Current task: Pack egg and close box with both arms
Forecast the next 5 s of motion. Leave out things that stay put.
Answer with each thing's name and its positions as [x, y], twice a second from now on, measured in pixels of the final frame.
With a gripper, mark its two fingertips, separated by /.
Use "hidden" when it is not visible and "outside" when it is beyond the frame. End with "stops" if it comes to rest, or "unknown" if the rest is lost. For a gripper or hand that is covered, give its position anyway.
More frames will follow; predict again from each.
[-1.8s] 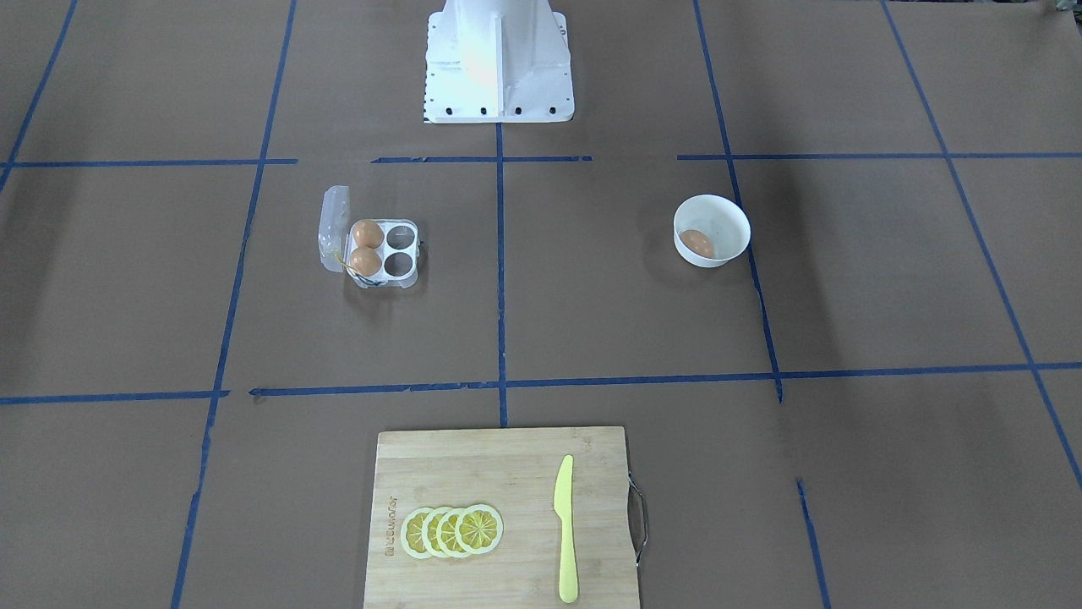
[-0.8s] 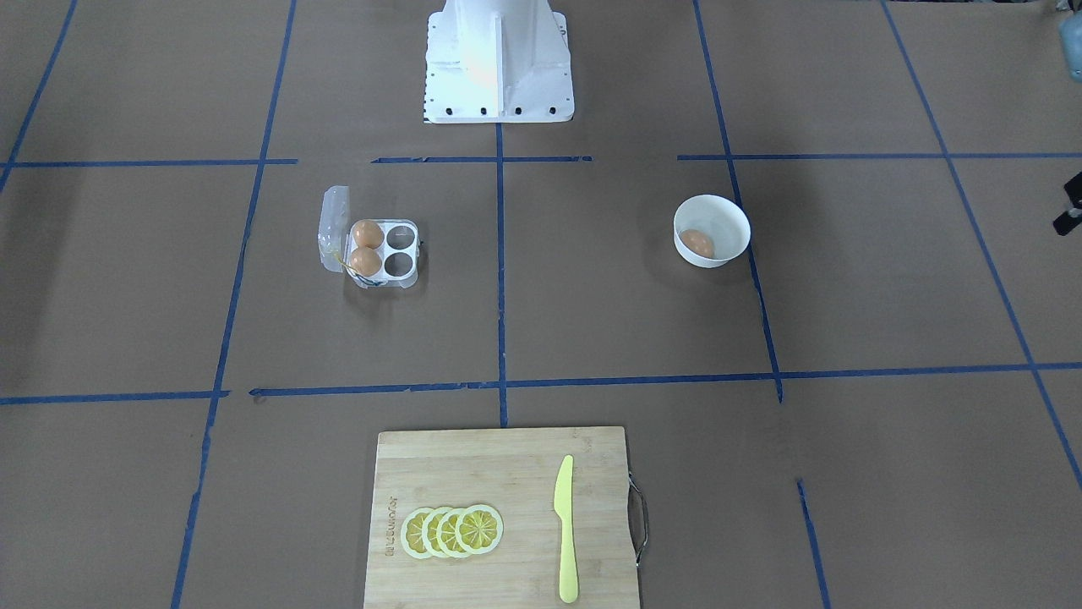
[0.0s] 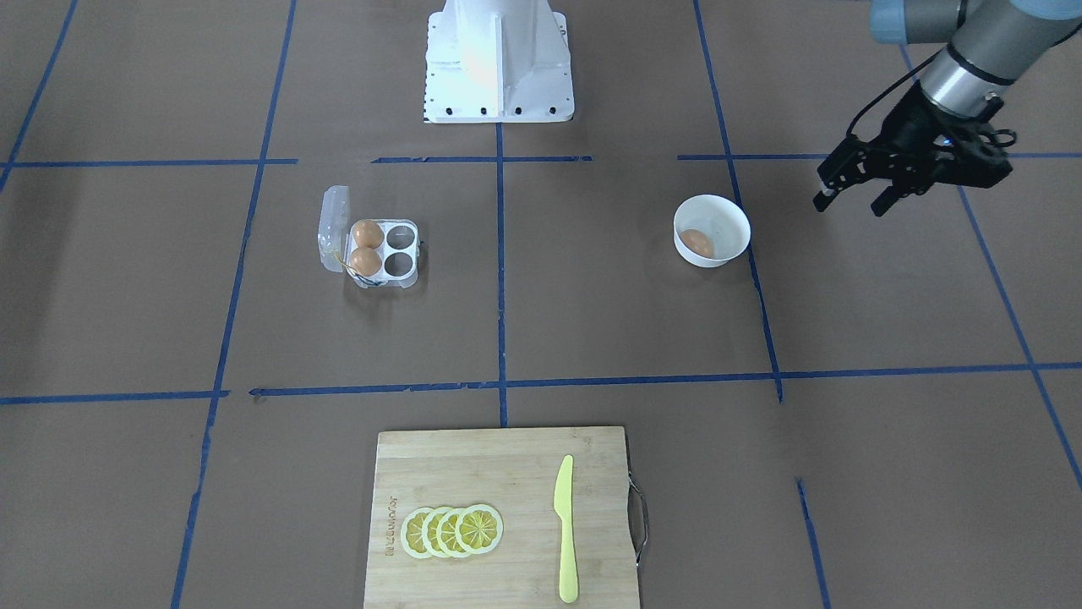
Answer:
brown egg: [697, 244] [697, 244] [697, 244] [699, 245] [700, 245] [701, 245] [704, 244] [706, 244] [709, 244] [710, 244] [710, 215]
robot's left gripper: [874, 215]/[820, 209] [793, 214]/[745, 213] [762, 230]/[718, 230] [738, 232]/[697, 233] [724, 242]/[684, 244] [726, 246]/[687, 248] [723, 245]/[686, 247] [722, 247]/[685, 249] [720, 250]/[688, 252] [718, 247]/[691, 249] [719, 221]/[690, 220]

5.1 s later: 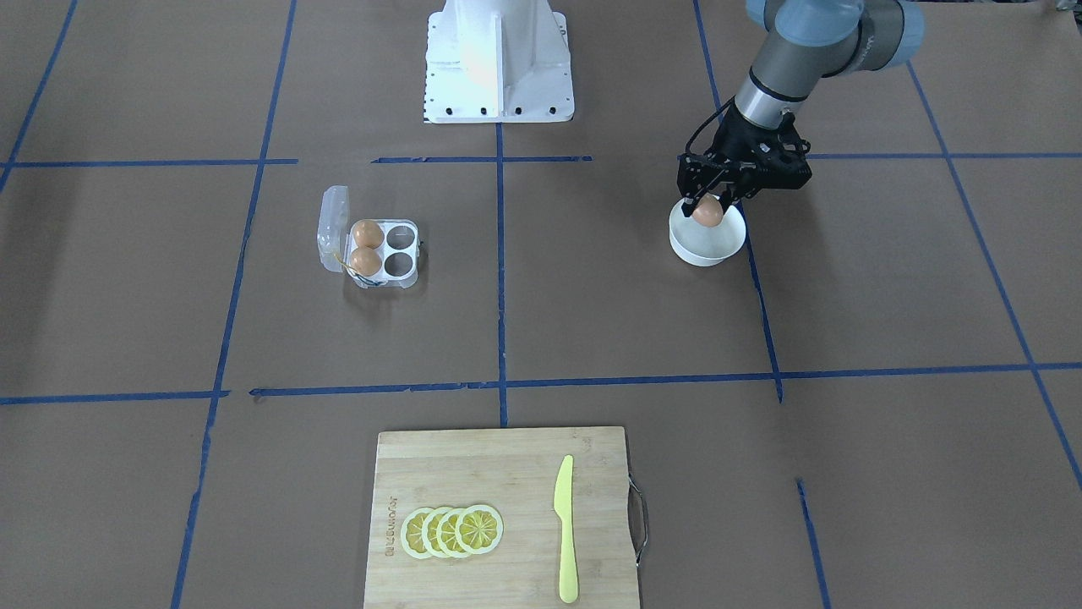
brown egg: [707, 210] [594, 214] [482, 218] [398, 224] [396, 233] stops
robot's left gripper: [715, 218]/[687, 217] [585, 232]/[555, 227] [458, 232]/[428, 221] [406, 233]/[376, 221] [412, 237]/[366, 221] [451, 246]/[393, 230] [554, 235]/[491, 222] [683, 254]/[615, 245] [751, 263]/[683, 253] [830, 276]/[759, 264] [889, 276]/[820, 263]
robot's right gripper: outside outside outside outside outside outside [72, 260]/[22, 260] [218, 246]/[214, 247] [325, 226]/[325, 226] [427, 220]/[427, 220] [452, 230]/[425, 233]

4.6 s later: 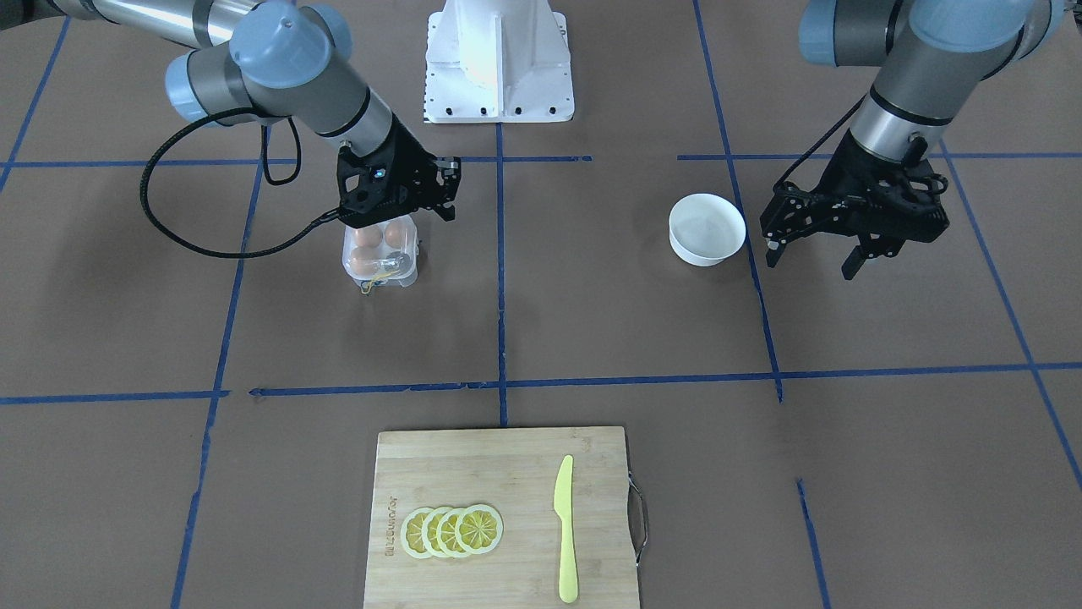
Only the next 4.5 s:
robot's left gripper: [843, 277]/[772, 265] [928, 275]/[857, 261] outside/[1035, 272] outside outside outside outside outside outside outside
robot's right gripper: [450, 217]/[450, 217] [419, 247]/[380, 249] [209, 264]/[130, 266] outside outside outside outside stops

